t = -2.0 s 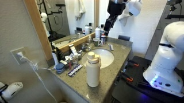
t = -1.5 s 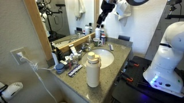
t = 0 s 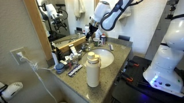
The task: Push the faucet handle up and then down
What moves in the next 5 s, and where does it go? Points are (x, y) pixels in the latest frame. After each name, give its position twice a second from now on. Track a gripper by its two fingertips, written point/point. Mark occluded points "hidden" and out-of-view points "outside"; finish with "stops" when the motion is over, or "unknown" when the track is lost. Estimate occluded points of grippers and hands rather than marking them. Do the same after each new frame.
gripper: (90, 36)/(87, 40) (91, 40)/(87, 43) (92, 40)/(88, 43) (90, 41)/(86, 45) (88, 41)/(84, 44) (87, 42)/(83, 45) (87, 43)/(84, 45) (87, 44)/(86, 45) (87, 44)/(85, 45) (86, 44)/(85, 44) (84, 42)/(83, 43)

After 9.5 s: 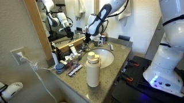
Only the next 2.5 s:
gripper: (87, 44)/(86, 45) (87, 44)/(86, 45) (90, 46)/(87, 47) (96, 48)/(91, 50) (95, 44)/(90, 47) (94, 41)/(89, 44)

